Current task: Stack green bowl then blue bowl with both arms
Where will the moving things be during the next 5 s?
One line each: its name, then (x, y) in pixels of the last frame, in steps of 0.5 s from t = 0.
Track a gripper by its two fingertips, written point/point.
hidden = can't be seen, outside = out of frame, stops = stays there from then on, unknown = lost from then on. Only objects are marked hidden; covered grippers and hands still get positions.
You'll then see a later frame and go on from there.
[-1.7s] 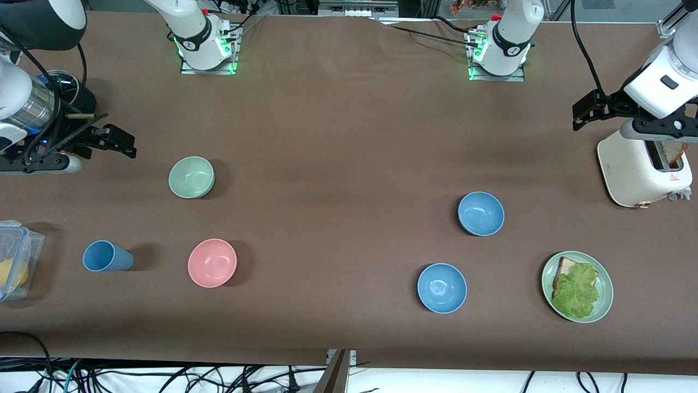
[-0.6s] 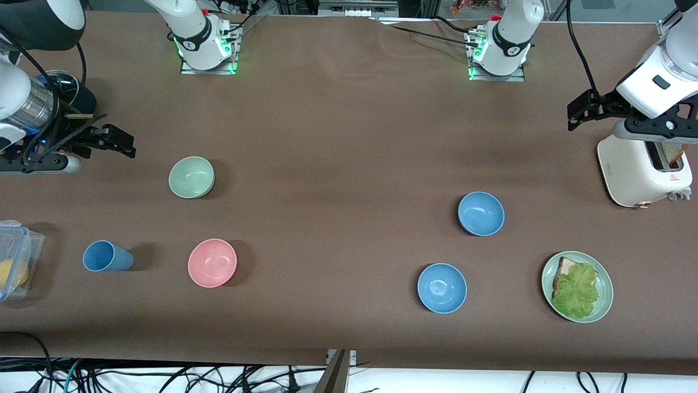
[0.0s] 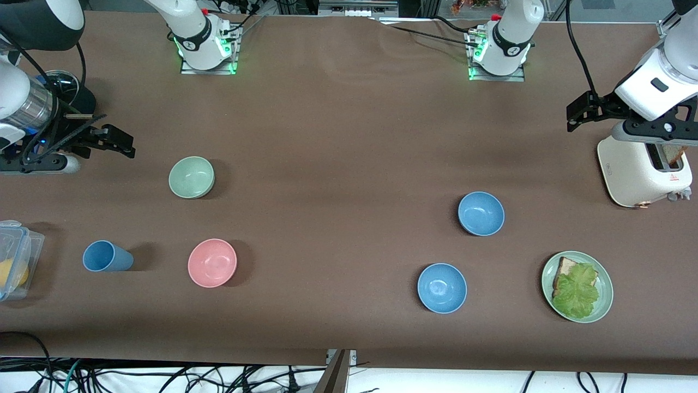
robot's right gripper: (91, 154)/(131, 154) (91, 154)/(131, 154) (91, 154)/(131, 154) (91, 154)/(131, 154) (92, 154)/(132, 154) (103, 160)/(142, 160) (116, 165)/(153, 161) (132, 176)/(165, 173) (156, 175)/(184, 172) (165, 177)/(180, 175) (167, 185)/(168, 185)

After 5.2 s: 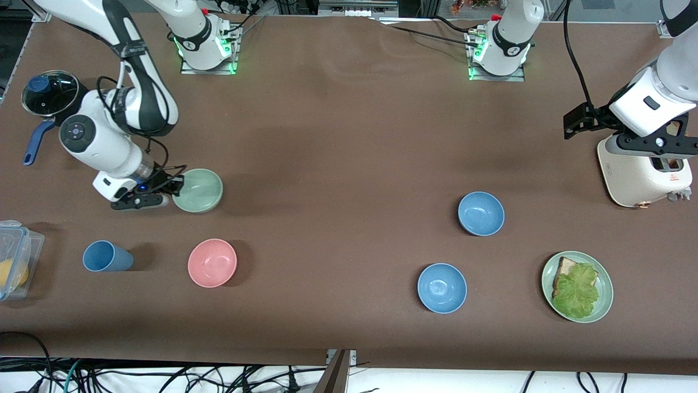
green bowl: (197, 190) (286, 192) (349, 192) (361, 191) stops
blue bowl: (481, 213) (481, 213) (481, 213) (481, 213) (481, 213) (481, 213) (481, 213) (481, 213) (484, 215) (476, 210) (412, 190)
robot's left gripper: (567, 135)/(611, 138) (567, 135)/(612, 138) (567, 135)/(612, 138) (567, 135)/(612, 138) (565, 137)/(609, 140) (533, 181)/(570, 185) (497, 223)/(528, 230) (489, 220)/(512, 228) (498, 224)/(502, 226) (504, 219)/(506, 220) (430, 197)/(433, 198)
robot's right gripper: (175, 193)/(176, 193) (260, 197)/(261, 197) (330, 188)/(331, 188) (338, 187)/(346, 189) (274, 205)/(304, 208) (167, 189)/(203, 188) (114, 154)/(152, 151) (97, 151)/(136, 147) (95, 151)/(135, 145) (94, 151)/(134, 145) (86, 152)/(127, 147)

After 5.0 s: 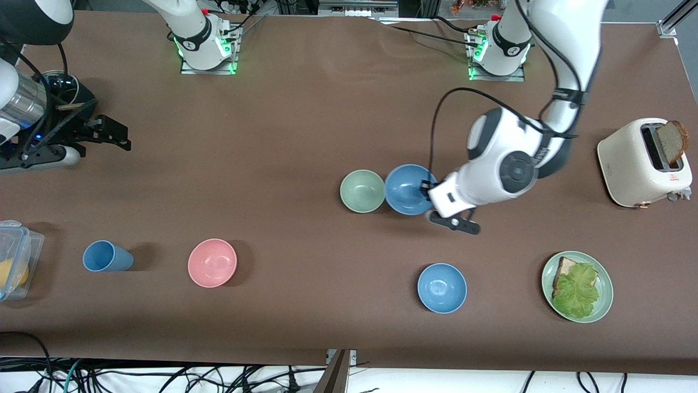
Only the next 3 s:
blue bowl: (410, 190) (371, 186) (362, 190) stops
robot's left gripper: (429, 197)/(431, 197) (385, 189)/(387, 189) (377, 194)/(388, 197) (394, 177)/(425, 184) (494, 170)/(532, 174) (569, 145)/(610, 148) (576, 135)/(619, 137)

